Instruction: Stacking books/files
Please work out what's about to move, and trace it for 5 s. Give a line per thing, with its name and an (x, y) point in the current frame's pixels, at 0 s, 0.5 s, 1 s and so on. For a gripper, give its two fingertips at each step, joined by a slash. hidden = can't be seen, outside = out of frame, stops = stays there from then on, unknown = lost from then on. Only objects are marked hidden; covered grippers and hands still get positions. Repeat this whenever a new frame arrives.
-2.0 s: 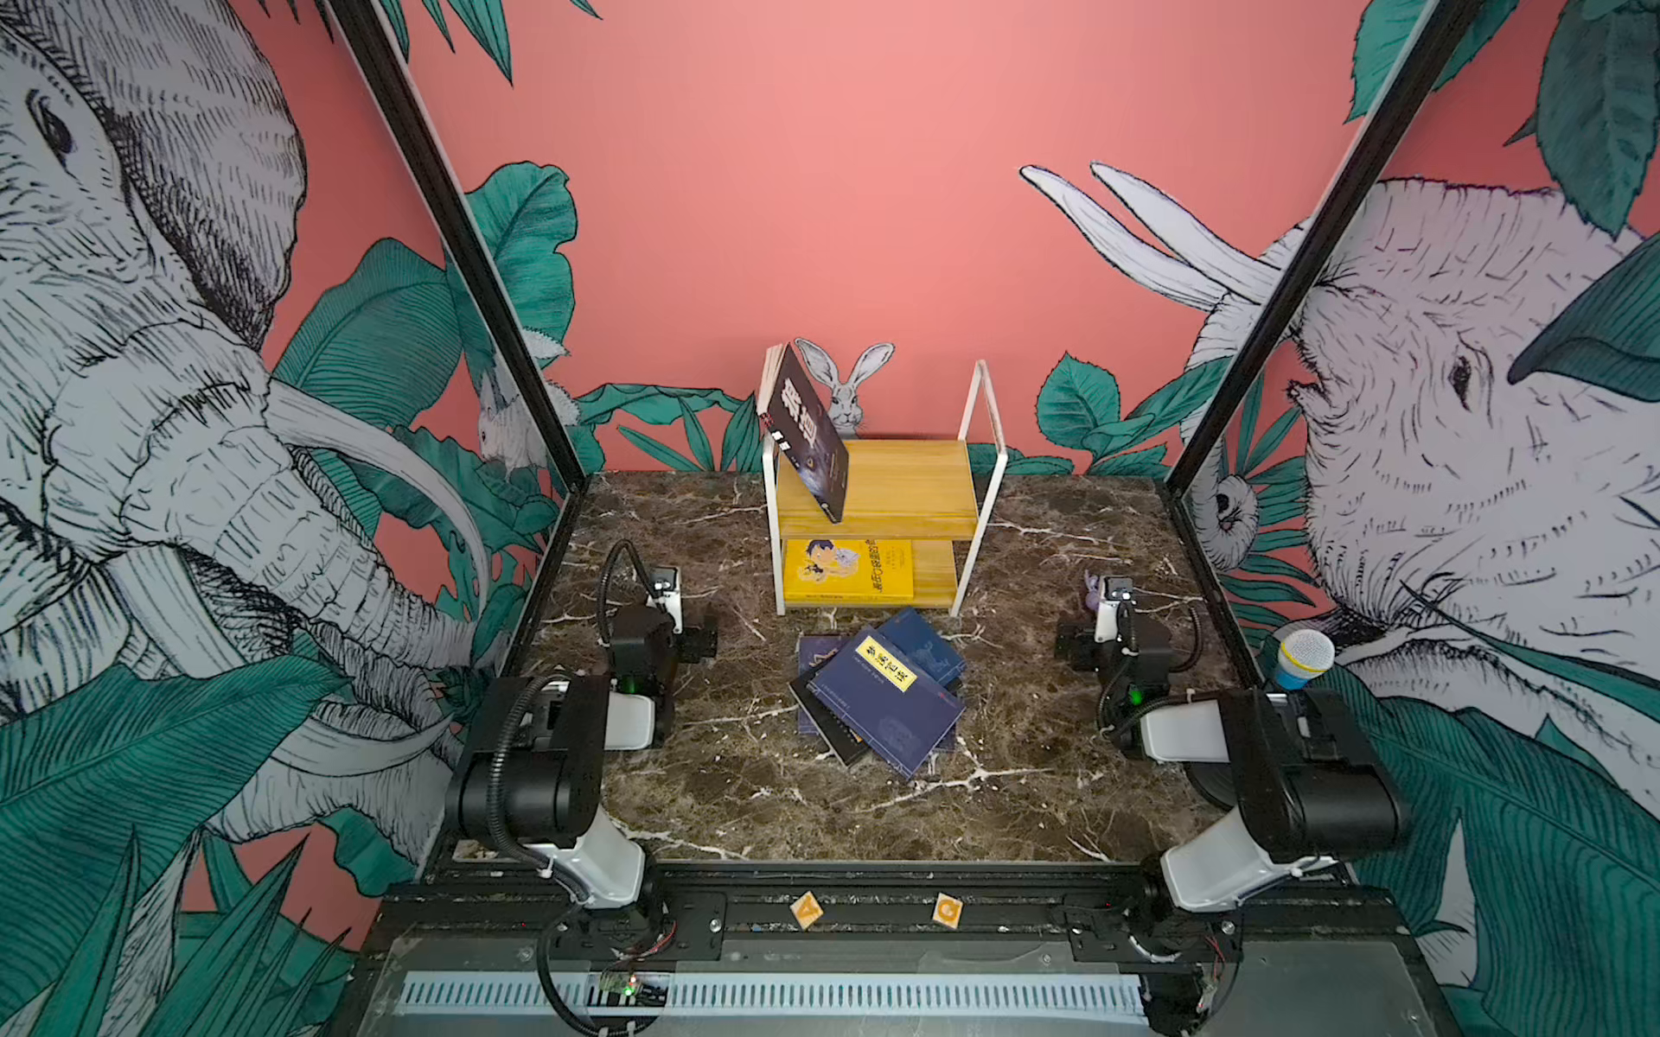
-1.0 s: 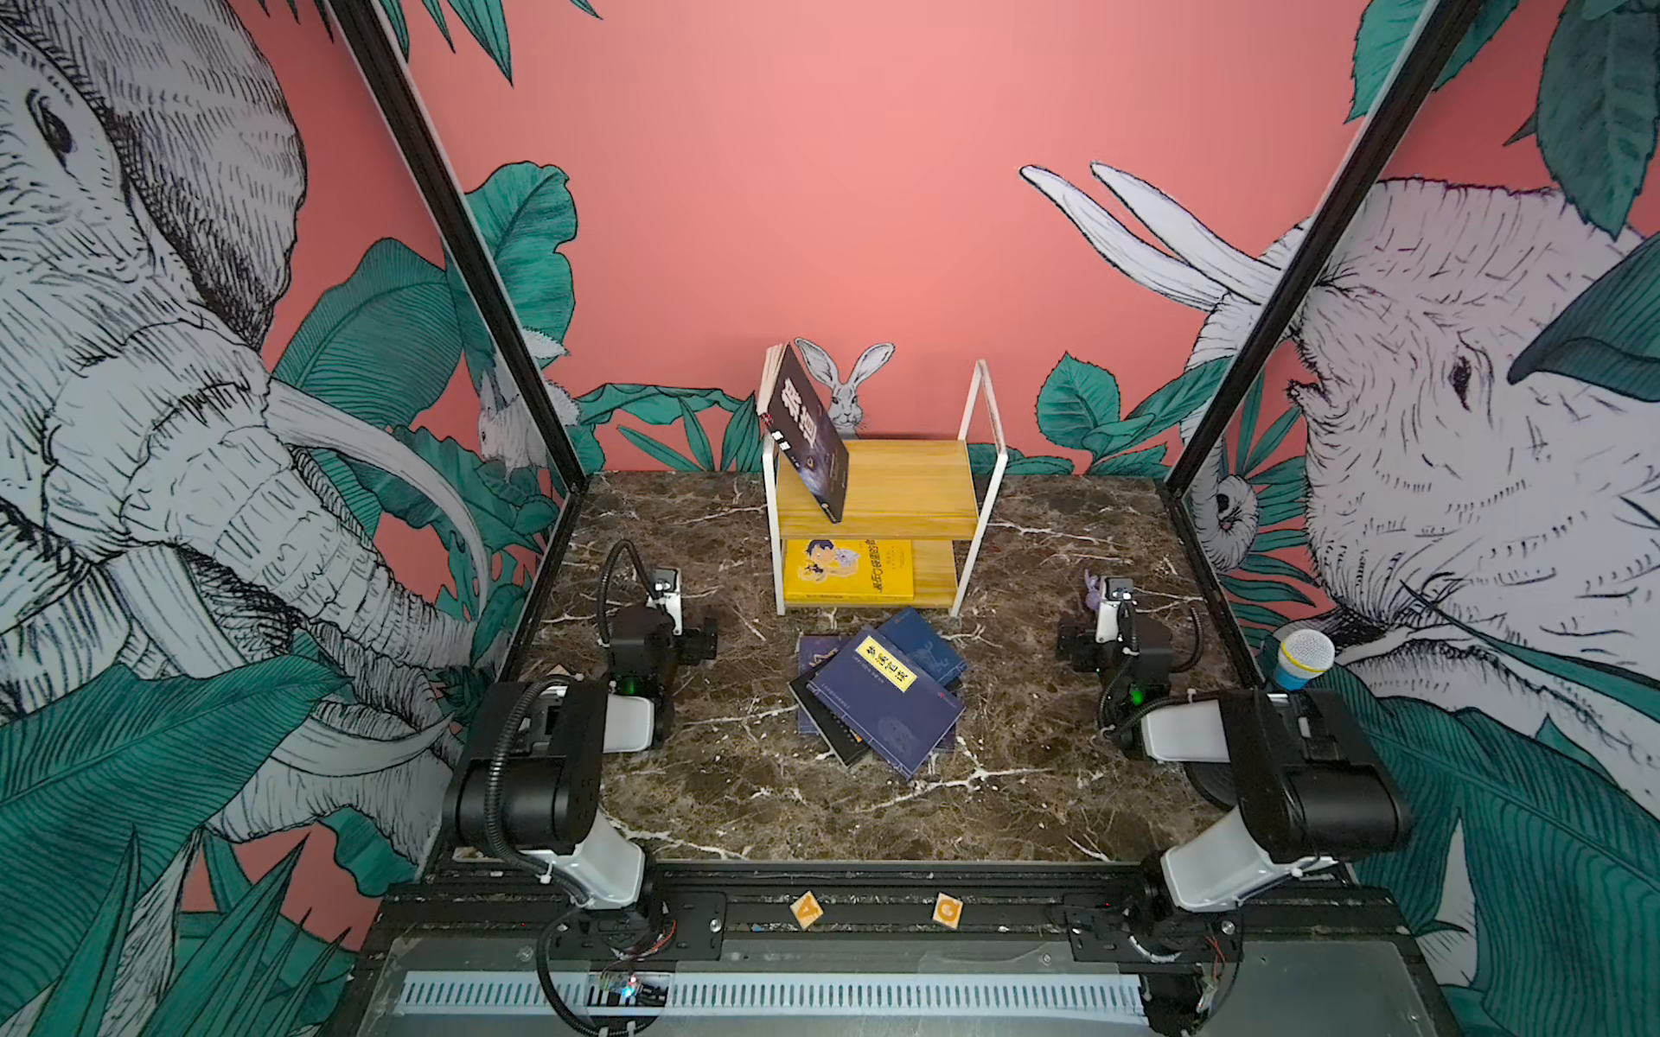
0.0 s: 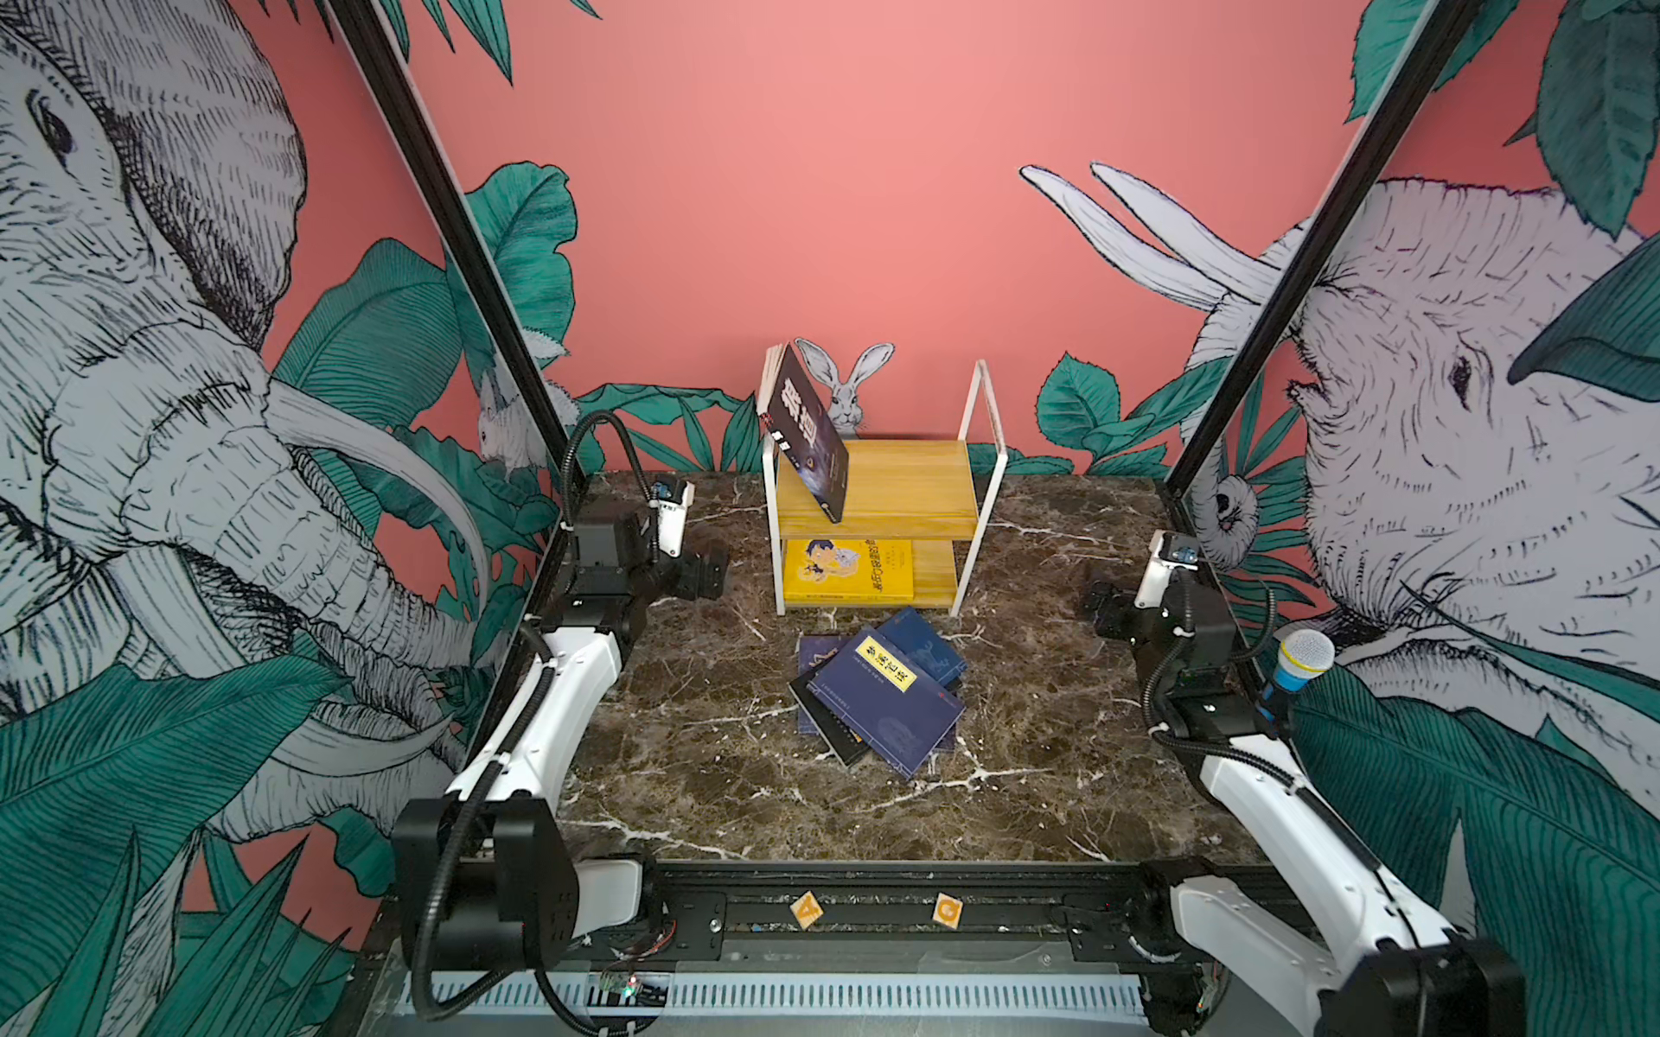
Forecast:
dark purple book with yellow label: (884, 700) (884, 700) (883, 698) (874, 690) (873, 685) (874, 687) (875, 688) (878, 689) (885, 679) (870, 649) (849, 630)
left gripper: (724, 570)/(724, 586) (780, 608)/(774, 632) (826, 638)/(815, 669) (830, 638)/(817, 669) (831, 640)/(819, 671) (832, 645)/(822, 674) (830, 651)/(823, 675) (830, 658)/(826, 676) (814, 642)/(812, 661) (802, 604)/(798, 622) (797, 578)/(793, 593)
right gripper: (1089, 596)/(1089, 614) (1009, 677)/(1007, 695) (940, 740)/(937, 757) (918, 731)/(913, 747) (914, 725)/(910, 741) (901, 728)/(901, 743) (892, 728)/(897, 742) (898, 728)/(901, 743) (908, 721)/(910, 735) (900, 697)/(907, 713) (885, 680)/(895, 698)

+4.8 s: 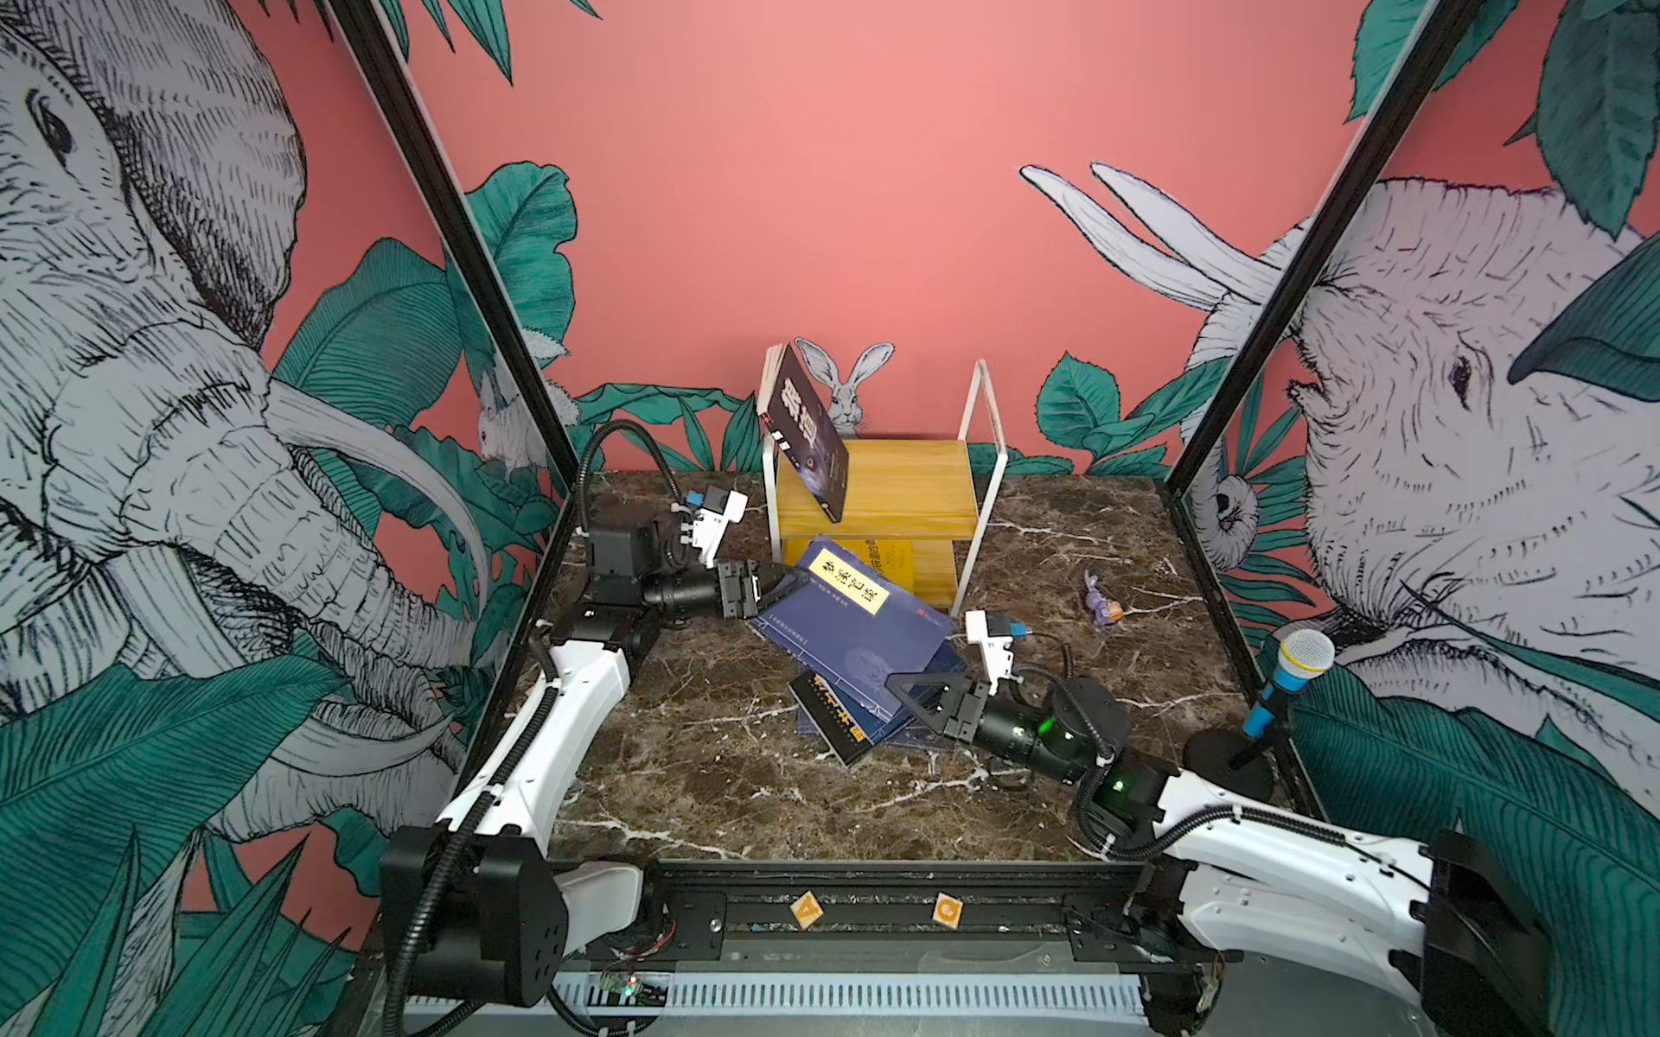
dark purple book with yellow label: (851, 627) (846, 635) (833, 628) (793, 567) (801, 512) (804, 487) (804, 485) (812, 487) (817, 490) (897, 441) (888, 407)
left gripper: (799, 578)/(794, 594) (795, 577)/(791, 592) (786, 567)/(783, 582) (766, 520)/(763, 533) (769, 463)/(766, 476) (770, 438)/(768, 451) (770, 438)/(768, 451) (773, 438)/(770, 451) (791, 425)/(776, 459) (703, 353)/(677, 415) (713, 359)/(688, 408)
right gripper: (887, 679)/(897, 697) (881, 681)/(892, 699) (884, 675)/(896, 697) (902, 644)/(913, 683) (836, 636)/(807, 675) (718, 648)/(698, 666) (770, 576)/(750, 591) (814, 526)/(796, 537) (809, 521)/(801, 529) (892, 469)/(882, 477) (891, 442)/(879, 445)

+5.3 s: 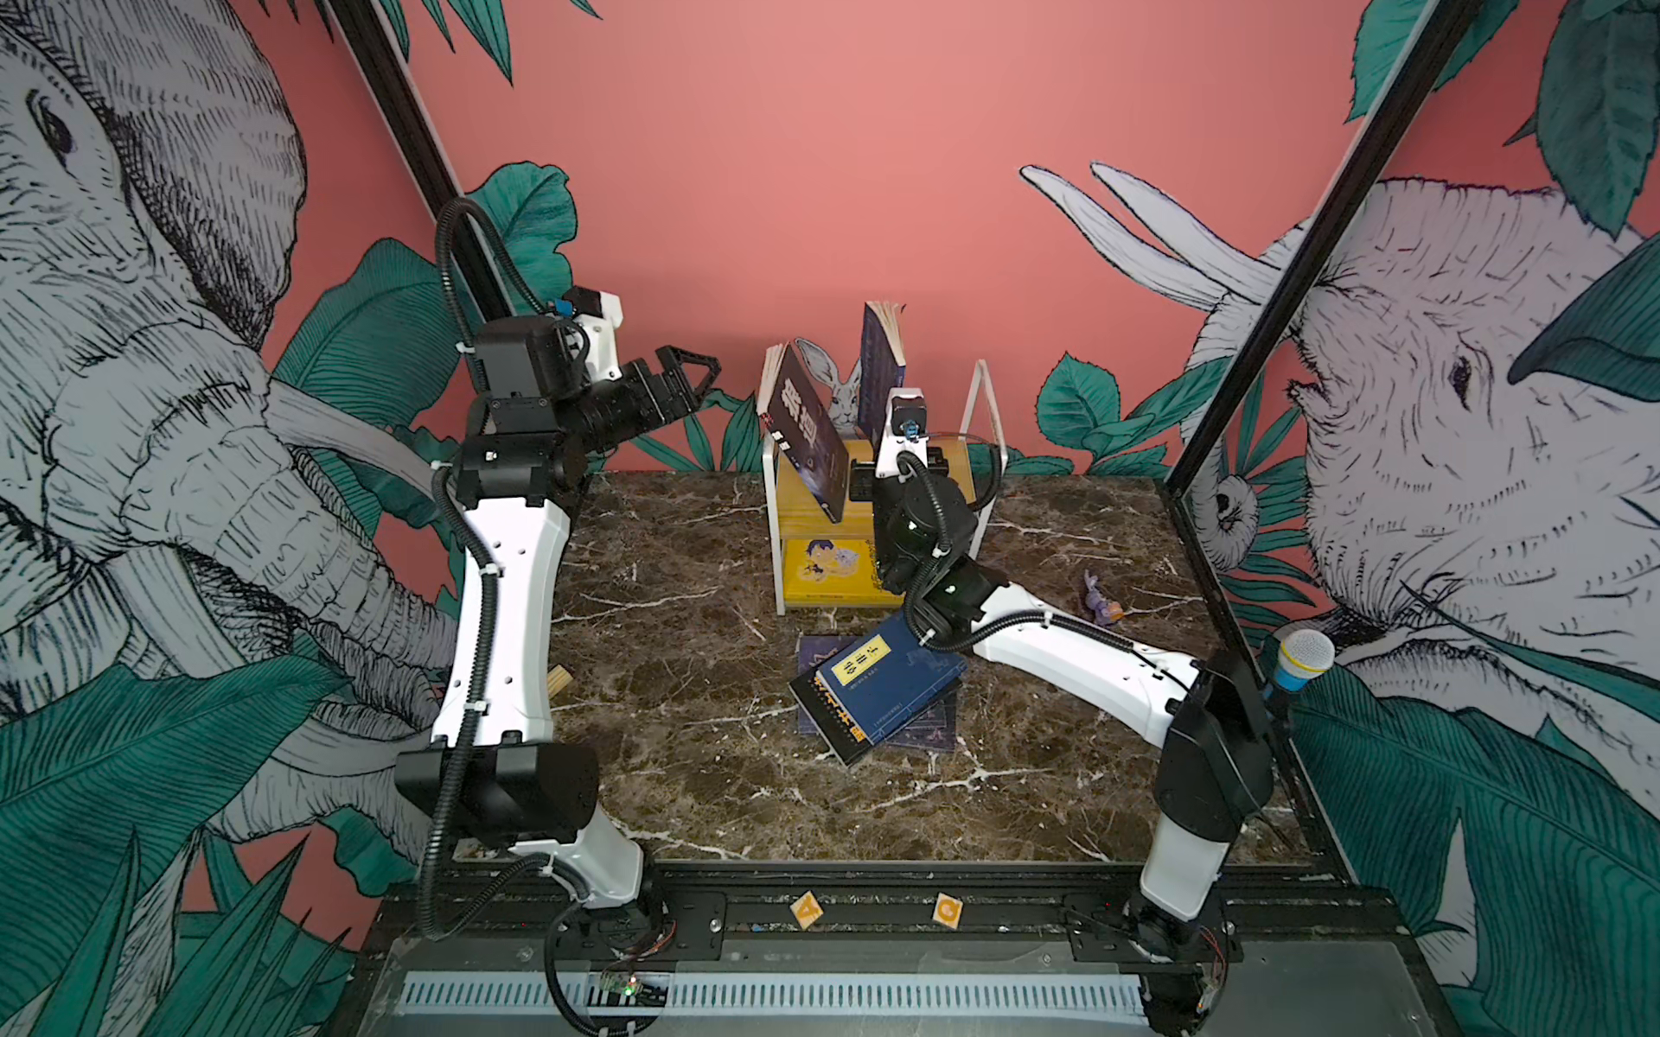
dark purple book with yellow label: (882, 386) (871, 401) (861, 415) (853, 426) (858, 432) (857, 436) (843, 441) stops
left gripper: (718, 363)/(695, 404) (739, 363)/(714, 401) (758, 366)/(732, 401) (773, 372)/(748, 404) (774, 373)/(750, 406) stops
right gripper: (890, 425)/(877, 425) (877, 434)/(864, 434) (867, 443)/(854, 443) (861, 449)/(848, 449) (860, 459)/(847, 459) (854, 464)/(841, 464) (843, 468)/(829, 471) (840, 474)/(822, 481) (853, 481)/(829, 491) (871, 437)/(859, 453) (874, 429)/(870, 452)

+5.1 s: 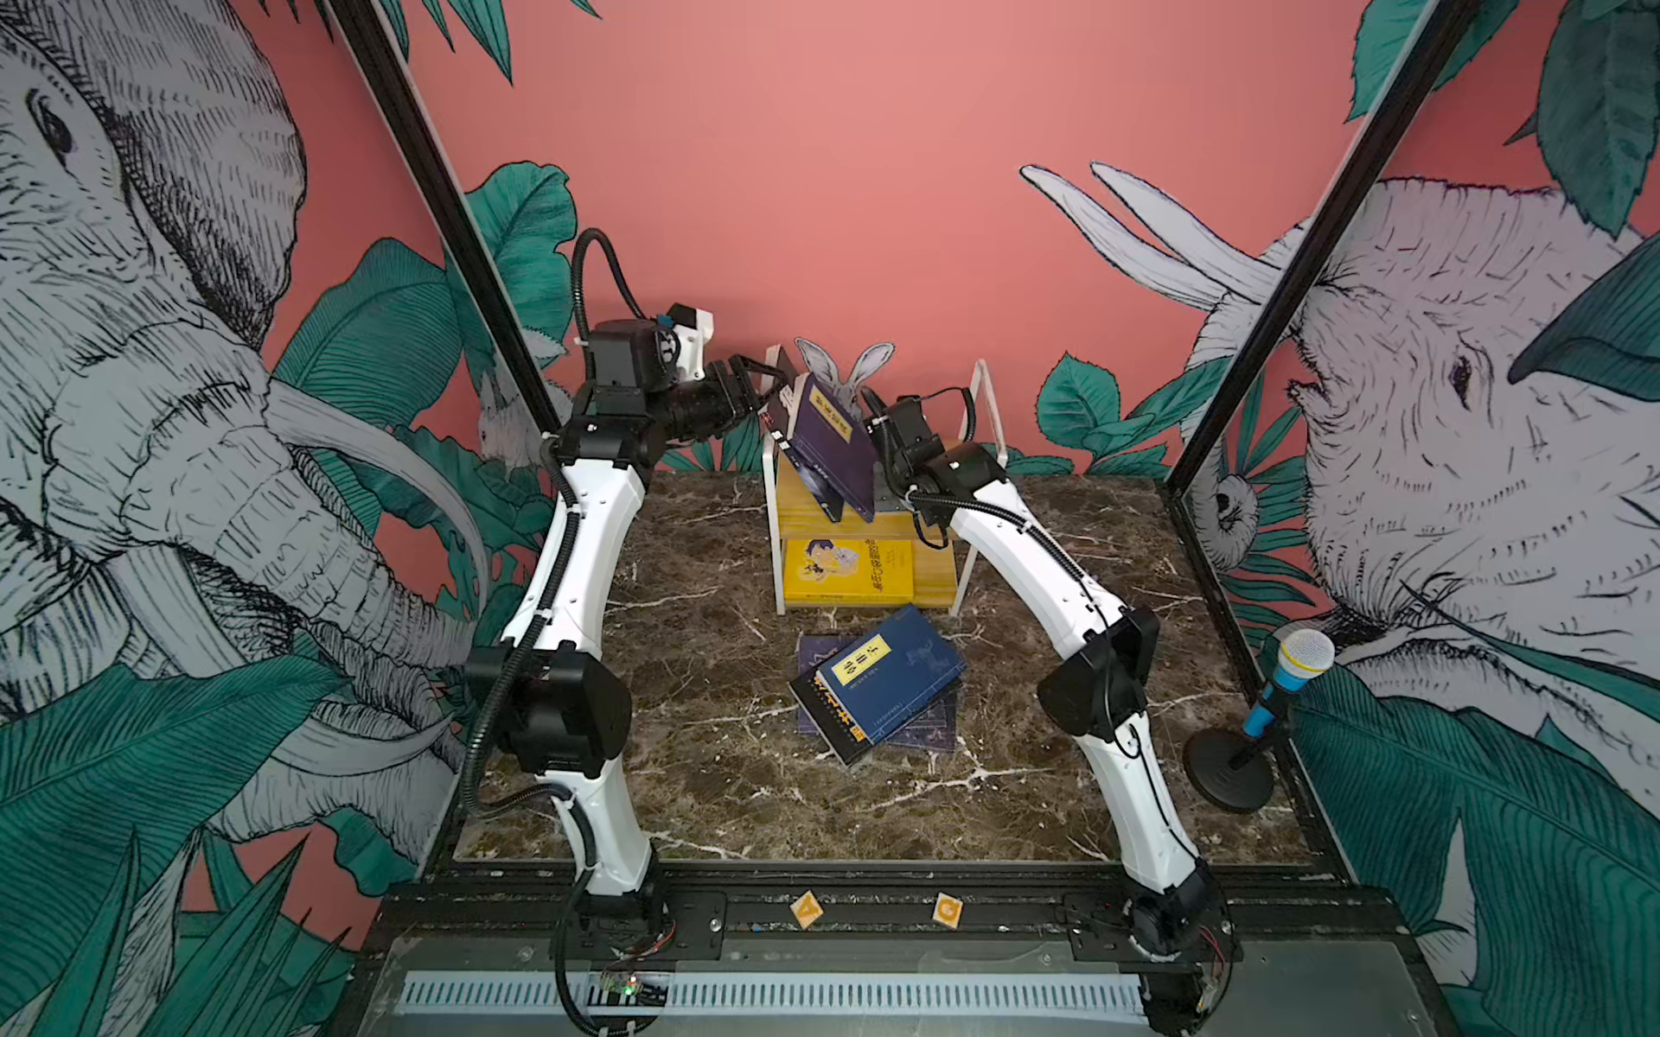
left gripper: (786, 373)/(763, 404) (791, 373)/(765, 402) (791, 373)/(765, 402) (791, 373)/(765, 402) (791, 373)/(765, 402) (786, 373)/(760, 403) (758, 392)/(735, 429) (748, 486)/(725, 529) (801, 612)/(778, 647) (830, 643)/(814, 677) (851, 666)/(835, 689)
right gripper: (874, 430)/(871, 454) (886, 447)/(883, 469) (879, 458)/(877, 479) (860, 463)/(860, 483) (851, 464)/(851, 485) (859, 462)/(859, 483) (897, 479)/(897, 500) (951, 553)/(951, 577) (971, 640)/(974, 662) stops

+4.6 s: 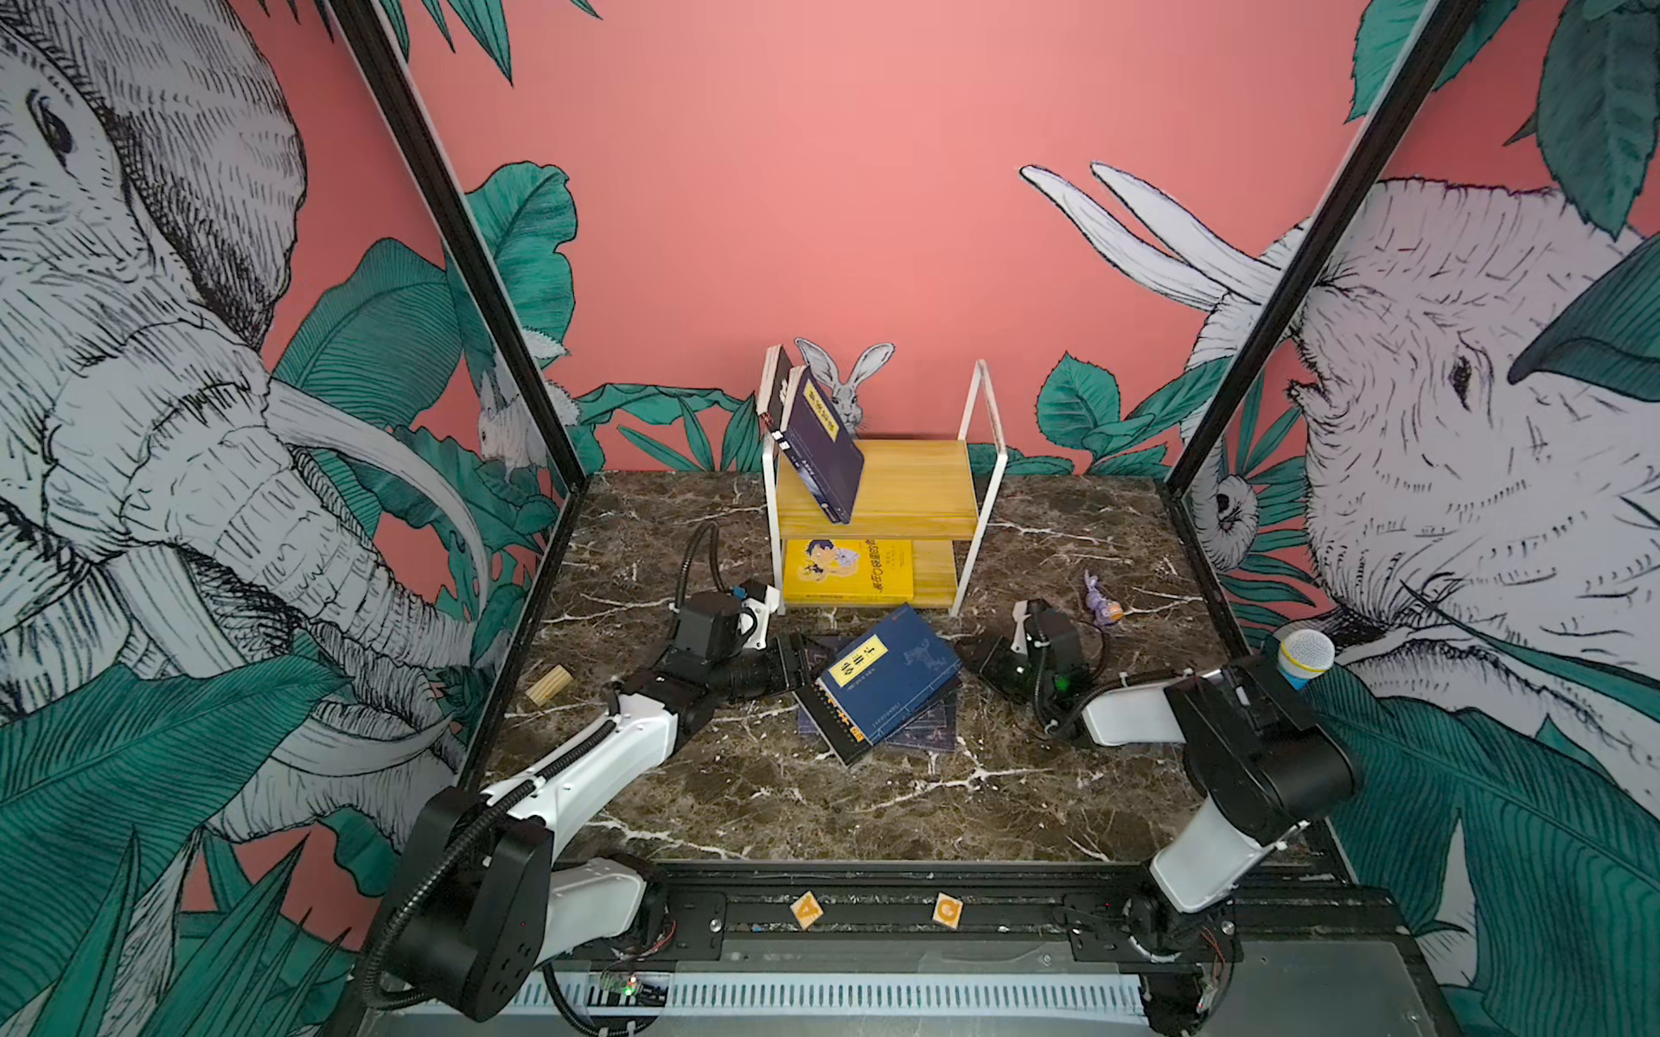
left gripper: (830, 643)/(814, 677) (856, 671)/(840, 692) (860, 667)/(846, 686) (864, 664)/(851, 682) (871, 658)/(857, 679) (894, 657)/(882, 677) (909, 677)/(902, 692) (915, 691)/(909, 704) (915, 691)/(909, 704) (907, 688)/(903, 701) (885, 675)/(882, 688)
right gripper: (957, 646)/(965, 669) (967, 643)/(975, 666) (976, 649)/(982, 671) (986, 654)/(991, 675) (1000, 657)/(1004, 678) (995, 667)/(998, 688) (991, 671)/(993, 692) (991, 671)/(993, 692) (993, 673)/(996, 693) (995, 665)/(1001, 690) (1003, 629)/(1021, 674)

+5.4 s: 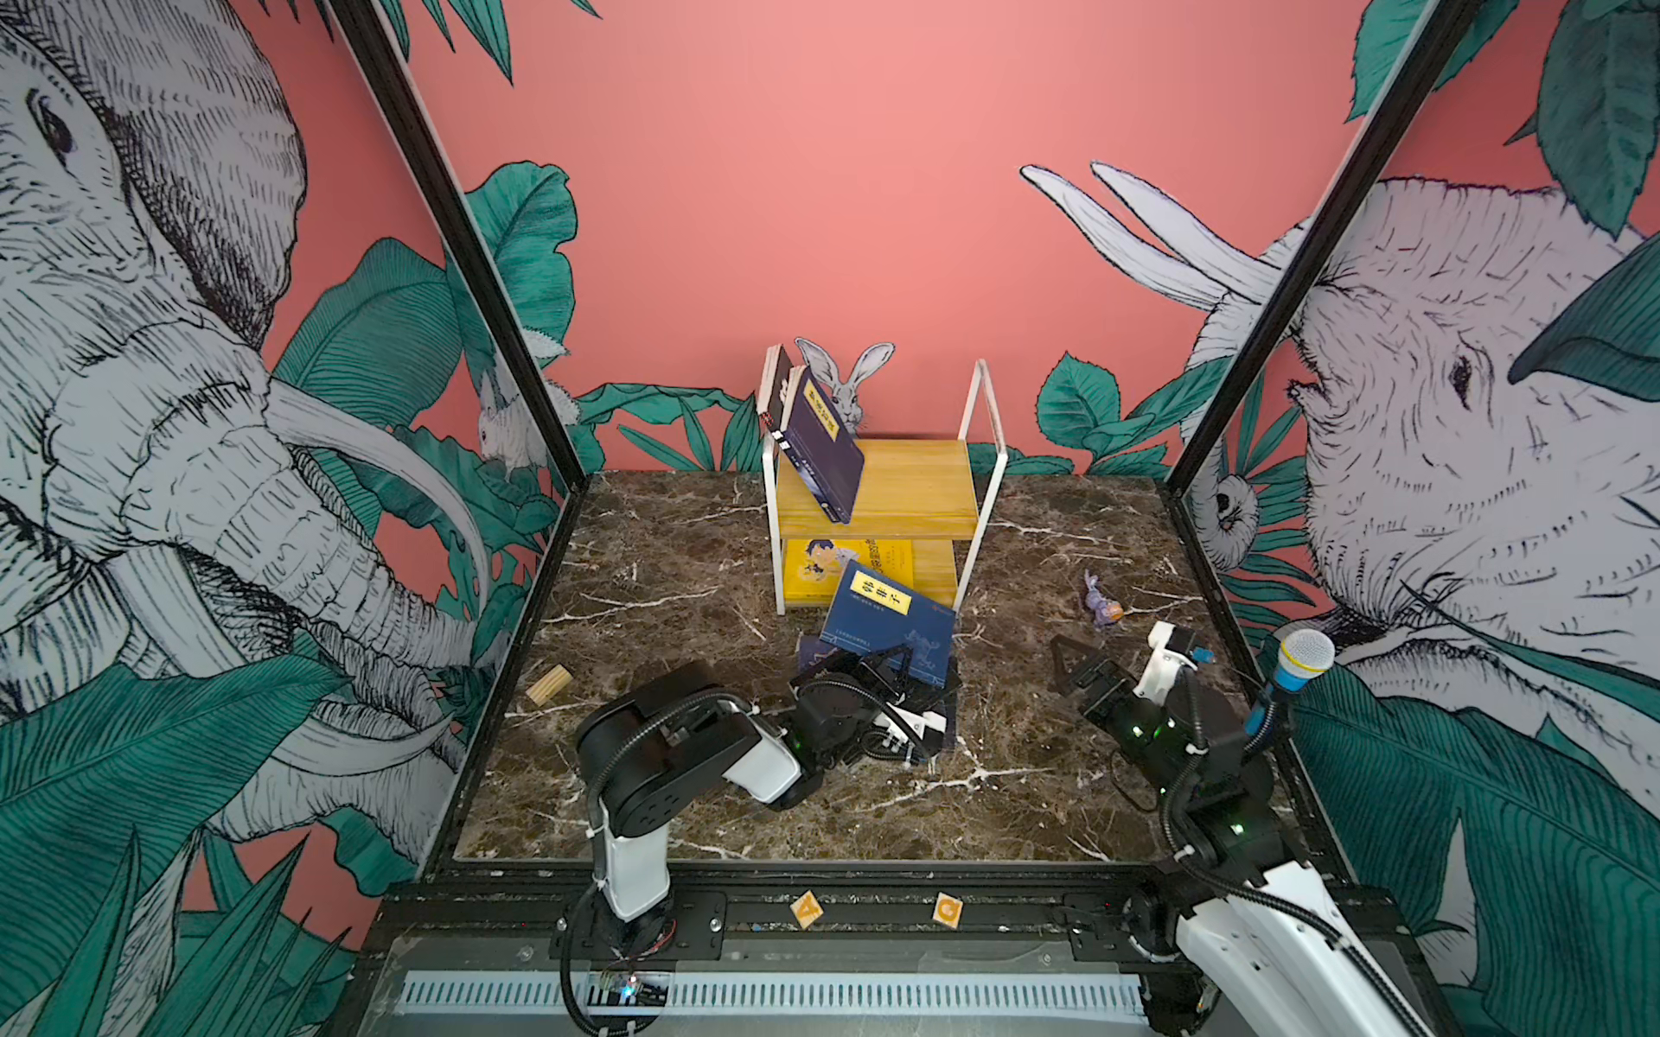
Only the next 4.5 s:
blue book with yellow label: (887, 625) (871, 576) (860, 567) stops
left gripper: (887, 648)/(884, 661) (890, 594)/(884, 607) (879, 576)/(876, 591) stops
right gripper: (1053, 638)/(1058, 684) (1084, 669)/(1079, 718) stops

